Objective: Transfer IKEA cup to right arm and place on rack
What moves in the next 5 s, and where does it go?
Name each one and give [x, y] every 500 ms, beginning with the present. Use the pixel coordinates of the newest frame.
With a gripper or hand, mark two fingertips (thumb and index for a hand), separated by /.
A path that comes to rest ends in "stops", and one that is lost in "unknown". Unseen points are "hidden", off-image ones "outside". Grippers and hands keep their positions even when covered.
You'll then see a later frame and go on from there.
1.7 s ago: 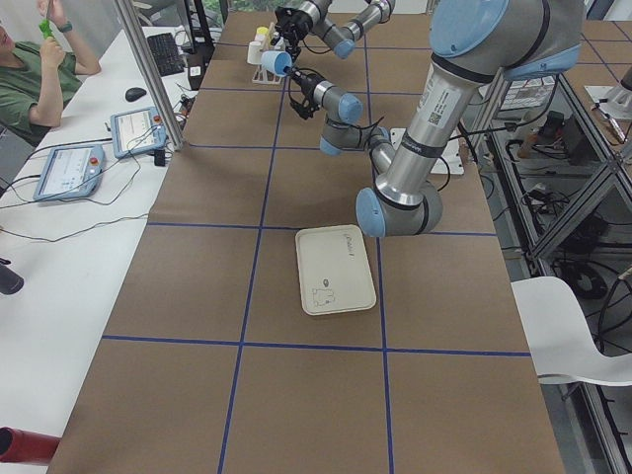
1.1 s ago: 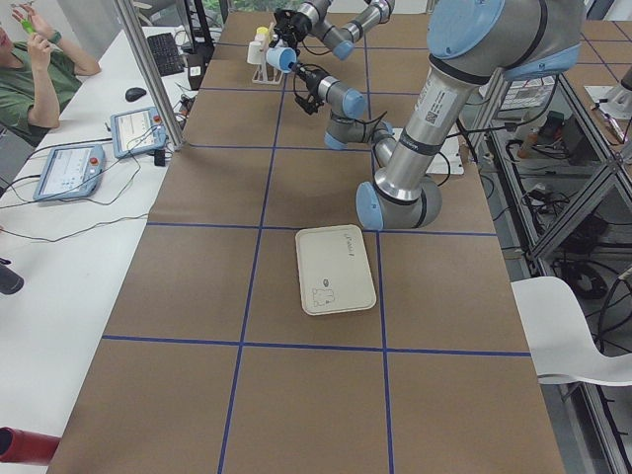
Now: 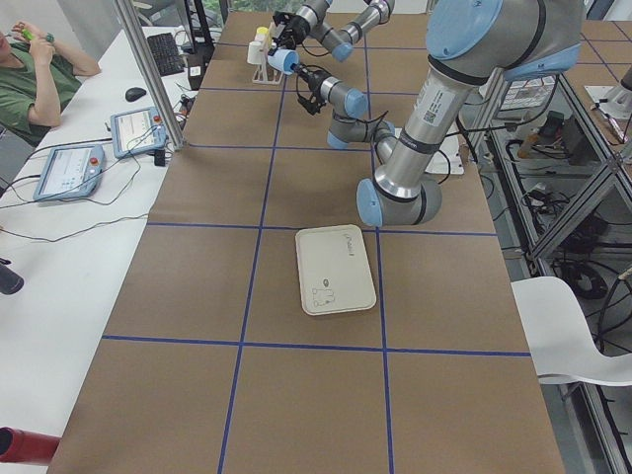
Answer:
light blue cup: [283, 61] [268, 48] [256, 36] [255, 28] [254, 20] [257, 19] [265, 24] [271, 29] [271, 32] [272, 35] [272, 39]
green-handled grabber tool: [24, 36] [33, 29] [41, 22] [46, 16] [52, 11] [52, 10] [48, 14] [45, 17] [46, 17] [47, 17] [37, 23]
hand on the left: [23, 34]/[14, 29] [27, 25]/[16, 18] [33, 17]/[21, 9] [43, 13]/[36, 6] [54, 9]/[51, 3] [57, 9]/[56, 3] [53, 13]/[50, 7] [48, 17]/[45, 10] [45, 16]/[38, 10] [41, 15]/[31, 10] [32, 24]/[23, 19]
hand on the right: [33, 41]/[37, 38] [44, 43]/[49, 38] [52, 41]/[58, 37] [49, 34]/[56, 30] [47, 27]/[53, 23] [45, 24]/[52, 21] [45, 27]/[51, 24] [47, 30]/[52, 26] [54, 32]/[59, 27] [61, 33]/[67, 29] [51, 30]/[58, 25]
robot's left gripper: [293, 67]/[293, 66] [297, 71]/[287, 59] [290, 75]/[280, 57] [287, 99]/[280, 78] [276, 113]/[269, 88] [267, 122]/[259, 96] [268, 125]/[258, 99] [269, 128]/[259, 102] [269, 129]/[260, 104] [270, 131]/[260, 106] [271, 135]/[261, 110]
robot's right gripper: [270, 56]/[276, 69] [260, 46]/[265, 59] [238, 28]/[244, 39] [229, 19]/[235, 25] [238, 10]/[245, 7] [247, 16]/[253, 8] [257, 28]/[263, 18] [263, 34]/[268, 24] [265, 37]/[270, 27] [264, 40]/[269, 30] [265, 44]/[269, 33]

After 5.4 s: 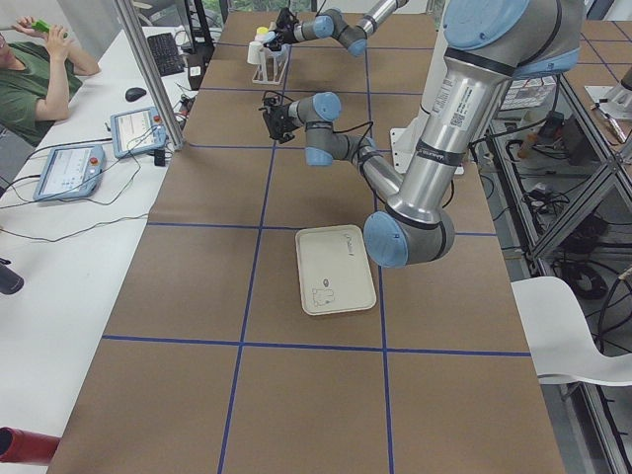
light blue cup: [273, 40] [273, 42] [273, 45] [275, 51] [276, 58] stops
hand on the left: [29, 27]/[19, 22] [40, 21]/[31, 16] [32, 18]/[22, 12] [27, 23]/[16, 18] [25, 30]/[13, 26] [28, 25]/[17, 19] [33, 18]/[24, 11] [36, 13]/[29, 5] [35, 16]/[25, 7] [32, 24]/[22, 17] [31, 27]/[22, 22]
hand on the right: [48, 31]/[55, 25] [53, 33]/[61, 28] [46, 31]/[54, 27] [43, 30]/[50, 25] [41, 29]/[49, 23] [43, 32]/[50, 27] [47, 36]/[54, 31] [50, 40]/[58, 36] [55, 44]/[62, 40] [51, 42]/[58, 37] [45, 39]/[51, 33]
robot's left gripper: [271, 135]/[261, 110] [271, 135]/[261, 111] [271, 136]/[261, 112] [271, 137]/[261, 112] [269, 135]/[260, 110] [253, 146]/[248, 120] [231, 188]/[235, 165] [238, 251]/[249, 226] [248, 323]/[261, 292] [258, 354]/[266, 320] [268, 363]/[274, 327]
robot's right gripper: [265, 46]/[270, 35] [265, 48]/[270, 37] [266, 49]/[271, 38] [266, 52]/[272, 37] [267, 49]/[272, 35] [266, 42]/[270, 29] [273, 31]/[273, 17] [286, 7]/outside [294, 1]/outside [297, 0]/outside [304, 4]/outside

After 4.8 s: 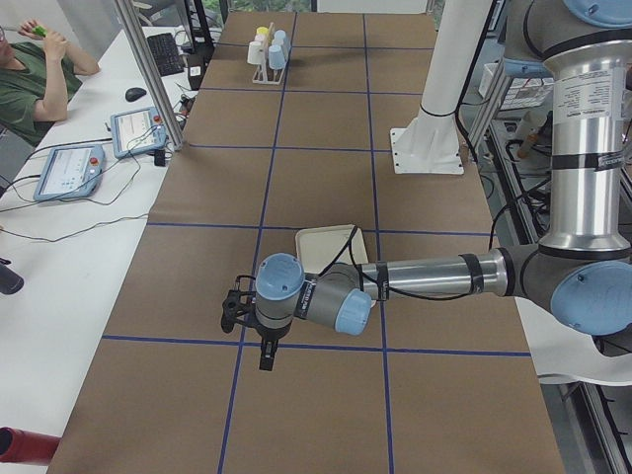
green-handled grabber tool: [35, 31] [39, 27] [42, 24] [39, 26] [35, 28] [31, 30] [32, 30] [34, 28] [40, 23] [44, 20] [45, 18]
hand on the left: [29, 31]/[20, 27] [34, 22]/[27, 15] [39, 13]/[33, 4] [35, 18]/[27, 10] [30, 24]/[21, 17] [25, 29]/[15, 23] [26, 27]/[15, 21] [29, 23]/[19, 16] [39, 14]/[34, 6] [46, 10]/[43, 2] [47, 10]/[45, 2]
robot's left gripper: [266, 362]/[272, 326] [268, 359]/[275, 324] [270, 355]/[279, 321] [273, 363]/[281, 327] [279, 363]/[285, 326] [280, 362]/[286, 325] [280, 362]/[286, 326] [276, 360]/[283, 324] [265, 358]/[275, 322] [260, 354]/[270, 319] [258, 351]/[268, 317]
robot's right gripper: [300, 1]/outside [309, 9]/outside [312, 11]/[311, 2] stops

